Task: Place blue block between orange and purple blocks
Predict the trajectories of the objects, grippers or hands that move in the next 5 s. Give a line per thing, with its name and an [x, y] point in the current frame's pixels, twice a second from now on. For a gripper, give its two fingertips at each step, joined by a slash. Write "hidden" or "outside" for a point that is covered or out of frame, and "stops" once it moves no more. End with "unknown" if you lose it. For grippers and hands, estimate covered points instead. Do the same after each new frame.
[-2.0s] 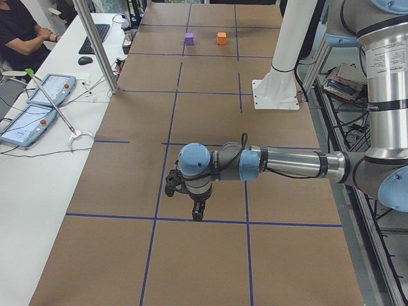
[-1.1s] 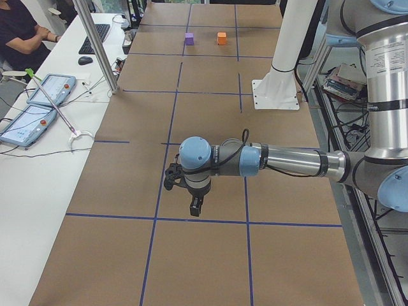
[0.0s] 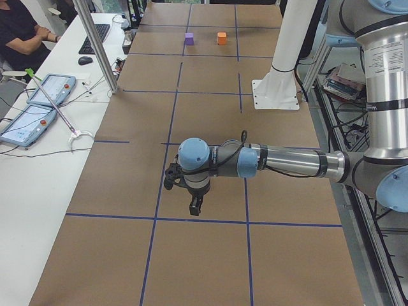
light blue block: hidden hidden [197, 175] [197, 174] [197, 173] [195, 166] [188, 131] [191, 117] [194, 103] [197, 89] [197, 89]
robot's left gripper: [198, 211]/[204, 189] [199, 202]/[204, 181] [201, 189]/[202, 171] [196, 180]/[195, 164] [198, 181]/[197, 166] [198, 176]/[198, 165] [190, 134]/[192, 126] [197, 100]/[200, 93] [199, 93]/[201, 86] stops

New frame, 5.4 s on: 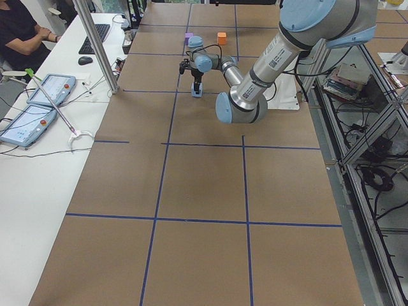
robot's left gripper: [198, 94]/[200, 86] [194, 86]/[197, 76] [196, 94]/[199, 81] [199, 113]/[203, 100] [198, 129]/[204, 115] [198, 132]/[204, 119] stops
robot's right gripper: [217, 7]/[215, 1] [214, 11]/[212, 7] [205, 24]/[205, 21] [204, 47]/[205, 44] [204, 69]/[206, 62] [201, 82]/[203, 74] [198, 90]/[199, 81] [199, 93]/[200, 84] [198, 94]/[198, 85] [197, 95]/[197, 87] [197, 94]/[197, 88]

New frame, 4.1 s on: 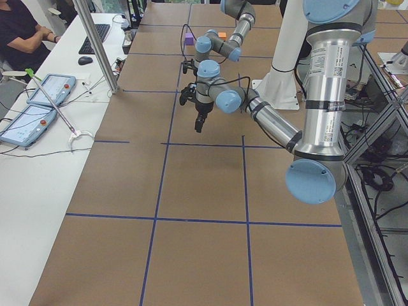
light blue block: hidden hidden [195, 86] [198, 72] [201, 53] [204, 34] [205, 34] [205, 36] [204, 38] stops
robot's right gripper: [198, 94]/[198, 85] [197, 95]/[197, 87] [196, 94]/[197, 88] [194, 76]/[195, 71] [200, 49]/[199, 44] [205, 37]/[204, 33] [206, 38]/[206, 33] [206, 40]/[206, 35] [204, 42]/[204, 38] stops

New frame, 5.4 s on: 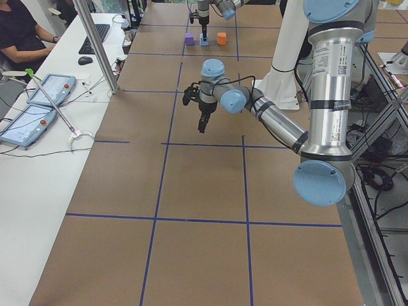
robot's left gripper: [202, 133]/[207, 119] [203, 139]/[209, 125] [196, 154]/[205, 141] [188, 184]/[198, 167] [194, 197]/[201, 177] [201, 205]/[207, 184] [202, 207]/[207, 185] [198, 204]/[204, 182] stops
robot's right gripper: [205, 42]/[204, 35] [205, 28]/[204, 21] [212, 11]/[210, 5] [217, 4]/outside [216, 1]/outside stops

